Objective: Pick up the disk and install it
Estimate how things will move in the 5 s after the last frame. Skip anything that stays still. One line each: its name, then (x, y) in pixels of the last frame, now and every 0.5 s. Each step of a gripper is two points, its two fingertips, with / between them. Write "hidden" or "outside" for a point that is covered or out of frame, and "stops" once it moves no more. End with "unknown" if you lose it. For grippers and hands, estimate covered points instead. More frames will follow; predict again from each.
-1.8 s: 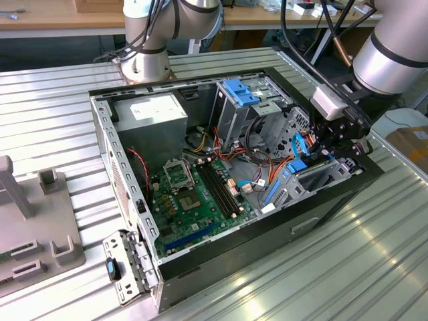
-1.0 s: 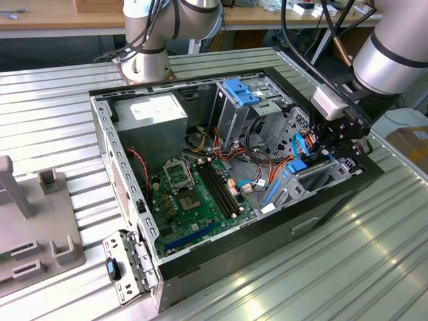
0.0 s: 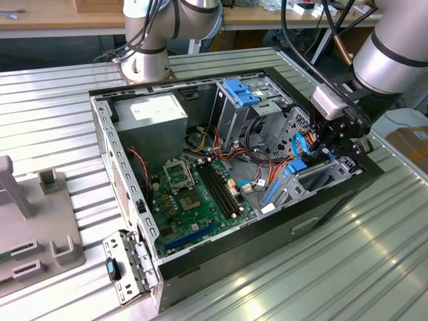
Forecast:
gripper: (317, 150)/(319, 153) (316, 151)/(318, 153) (316, 151)/(318, 154) (316, 153)/(318, 155) (316, 154)/(318, 156) (315, 154)/(317, 157) (315, 155)/(317, 157) (315, 155)/(317, 158) (314, 152)/(319, 158) (320, 144)/(325, 150) (322, 139)/(327, 145)

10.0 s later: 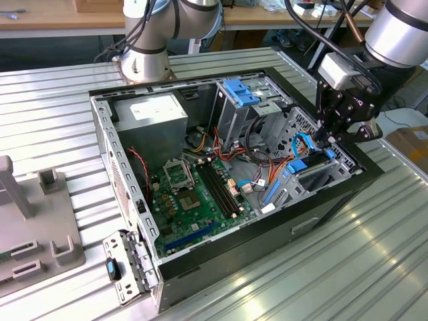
gripper: (320, 139)/(325, 145) (320, 139)/(325, 146) (317, 138)/(326, 150) (316, 141)/(324, 153) (314, 145)/(322, 156) (314, 145)/(322, 156) (314, 145)/(322, 156) (312, 143)/(321, 155) (314, 145)/(319, 153) (315, 147)/(317, 150) (316, 148)/(318, 151)

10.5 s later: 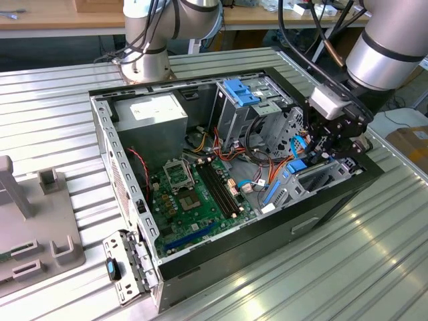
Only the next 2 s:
gripper: (312, 153)/(317, 158) (314, 148)/(321, 156) (317, 143)/(325, 150) (310, 136)/(318, 143) (309, 135)/(317, 143)

